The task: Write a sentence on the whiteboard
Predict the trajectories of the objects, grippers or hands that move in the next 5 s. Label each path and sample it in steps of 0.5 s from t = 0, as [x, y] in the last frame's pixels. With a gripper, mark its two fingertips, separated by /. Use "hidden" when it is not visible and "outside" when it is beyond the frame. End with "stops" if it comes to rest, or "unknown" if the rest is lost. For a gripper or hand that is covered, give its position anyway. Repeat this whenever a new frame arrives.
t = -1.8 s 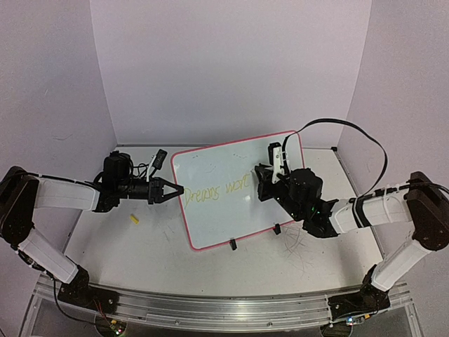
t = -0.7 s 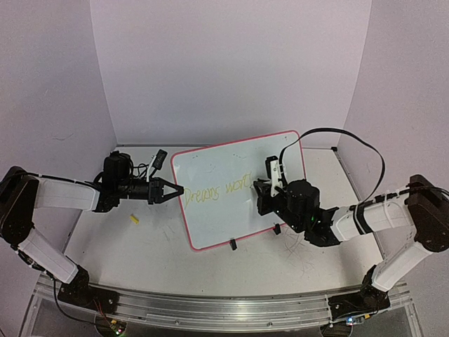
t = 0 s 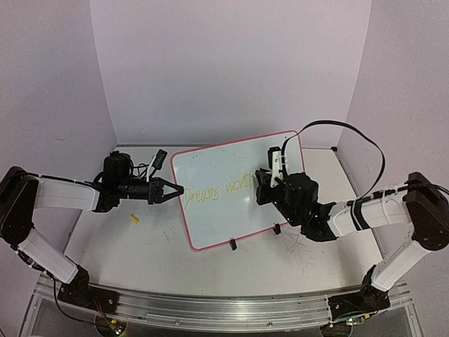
yellow marker: [263, 174] [265, 176] [267, 179] [272, 169] [291, 164] [298, 164] [299, 164] [298, 164] [297, 165] [289, 171] [284, 171]
left gripper: [184, 188]/[184, 192] [184, 188]/[184, 192] [184, 188]/[184, 192] [184, 188]/[184, 192] [185, 187]/[185, 190] [180, 167]/[180, 171] [186, 168]/[186, 172] [188, 172]/[189, 177] stops
right gripper: [256, 172]/[260, 170] [258, 174]/[262, 171] [259, 178]/[264, 176] [264, 168]/[269, 165] [282, 162]/[286, 159] [288, 161]/[293, 159] [290, 161]/[295, 158] [288, 161]/[293, 159] [287, 162]/[292, 159] [279, 169]/[283, 165] [275, 169]/[279, 166]

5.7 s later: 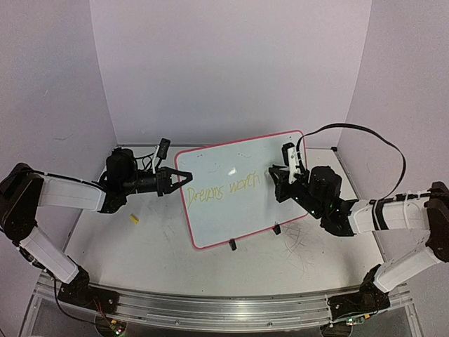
yellow marker: [278, 171] [278, 171] [278, 171] [279, 173] [280, 180] [282, 181] [282, 170] [279, 170] [281, 169] [282, 170] [284, 171]
right gripper: [269, 170]/[273, 166] [269, 170]/[273, 167] [270, 170]/[274, 167] [270, 171]/[275, 169] [272, 179]/[276, 176] [274, 179]/[278, 176] [273, 169]/[278, 166] [271, 168]/[275, 165] [273, 168]/[277, 165] stops

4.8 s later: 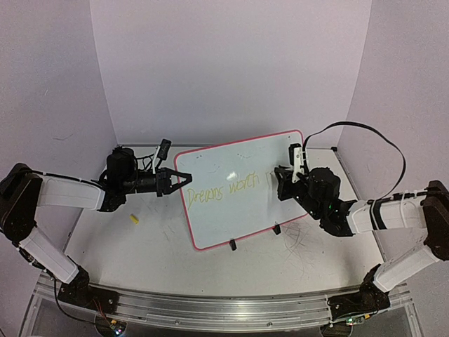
yellow marker: [282, 171] [286, 172] [289, 173] [293, 173] [290, 173] [287, 173] [285, 173] [285, 170] [284, 170] [284, 172] [285, 174]
right gripper: [274, 169]/[279, 166] [277, 170]/[282, 167] [281, 171]/[285, 168] [283, 172]/[288, 169] [281, 172]/[285, 169] [279, 172]/[283, 169] [276, 172]/[281, 169] [277, 169]/[281, 166] [276, 168]/[280, 166] [276, 171]/[280, 168] [277, 172]/[281, 169]

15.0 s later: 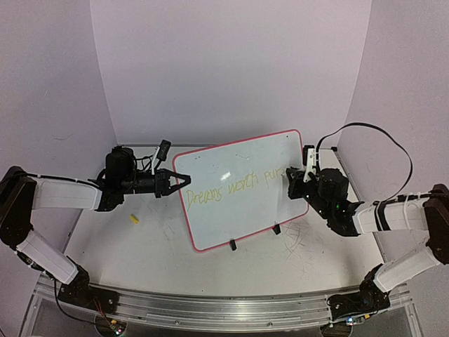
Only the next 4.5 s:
yellow marker: [294, 171] [298, 168] [299, 167] [299, 165] [299, 164] [299, 163] [299, 168] [303, 169] [303, 162] [300, 159]
right gripper: [286, 170]/[290, 168] [290, 166]/[295, 164] [291, 164]/[296, 162] [291, 163]/[296, 161] [292, 163]/[296, 161] [292, 162]/[296, 160] [292, 167]/[297, 164] [295, 167]/[300, 165] [295, 160]/[300, 158] [293, 157]/[298, 155]

